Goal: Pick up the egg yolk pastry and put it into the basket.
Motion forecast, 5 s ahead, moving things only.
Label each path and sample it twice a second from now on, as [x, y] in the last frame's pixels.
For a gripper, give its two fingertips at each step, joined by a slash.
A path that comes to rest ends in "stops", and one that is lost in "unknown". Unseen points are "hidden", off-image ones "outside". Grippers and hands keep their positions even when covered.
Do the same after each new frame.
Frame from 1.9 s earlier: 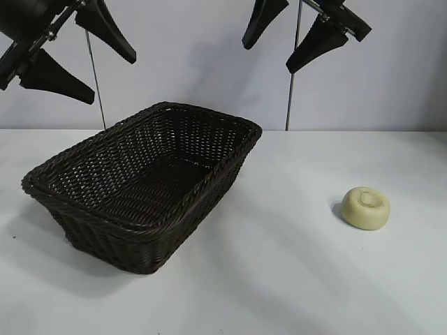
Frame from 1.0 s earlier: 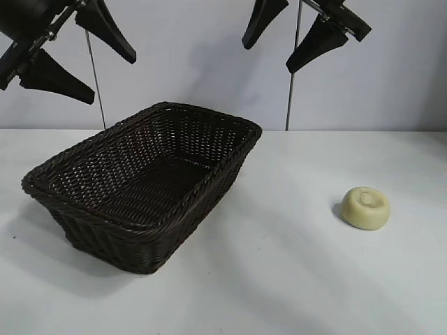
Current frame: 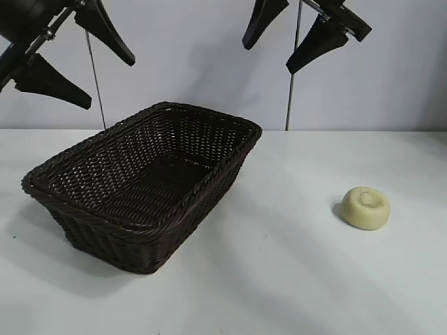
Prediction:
dark wicker basket: [142, 183] [142, 183] [142, 183] [142, 183] [142, 183] [142, 183] [146, 184] [155, 187] [165, 191] [172, 187] [178, 181]
left gripper: [89, 104]/[133, 61] [34, 102]/[83, 65] [0, 140]/[54, 110] [10, 206]/[63, 177] [32, 230]/[82, 192] [54, 254]/[101, 207] [70, 263]/[110, 217] [77, 251]/[105, 218] [84, 239]/[101, 219] [85, 221]/[99, 207] [84, 202]/[98, 193]

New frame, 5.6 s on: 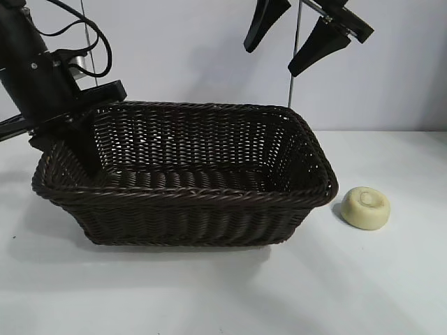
dark wicker basket: [186, 174] [189, 186] [192, 197] [193, 201] stops
left gripper: [84, 179]/[96, 175] [89, 189]/[102, 186] [94, 200]/[107, 196] [76, 196]/[129, 186] [61, 164]/[113, 153] [56, 110]/[108, 90] [76, 94]/[125, 62] [102, 88]/[147, 45] [103, 84]/[147, 41] stops
right gripper: [248, 50]/[293, 74] [248, 50]/[293, 74] [249, 50]/[293, 74] [249, 50]/[293, 74] [249, 50]/[293, 74] [249, 50]/[293, 74] [249, 51]/[293, 75] [249, 52]/[294, 75] [254, 53]/[298, 76] [301, 55]/[344, 74] [331, 64]/[376, 77]

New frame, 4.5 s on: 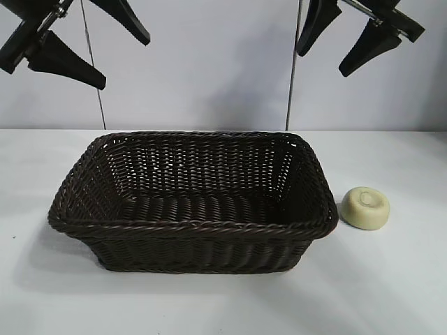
pale yellow egg yolk pastry: [365, 208] [365, 208] [365, 208] [365, 208] [365, 208] [365, 208] [366, 207] [368, 171] [370, 129] [352, 95] [304, 101]
right gripper: [300, 54]/[343, 74] [330, 64]/[375, 77] [351, 112]/[400, 125] [365, 129]/[414, 143] [369, 154]/[417, 169] [351, 188]/[397, 206] [357, 200]/[387, 205] [361, 166]/[387, 166] [364, 124]/[388, 121] [346, 90]/[370, 86] [298, 97]/[322, 90]

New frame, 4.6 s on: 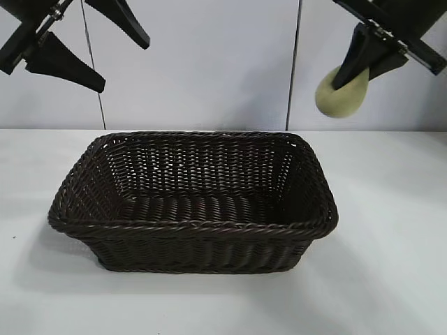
pale yellow egg yolk pastry: [342, 91] [295, 103] [249, 115] [230, 150] [222, 169] [220, 207] stops
right gripper: [335, 87]/[360, 82] [289, 99]/[313, 93] [242, 111]/[266, 103] [224, 146]/[247, 137] [215, 154]/[238, 155] [197, 147]/[247, 161] [196, 125]/[248, 140] [213, 60]/[262, 80] [276, 28]/[325, 50] [309, 50]/[359, 71] [308, 74]/[357, 95]

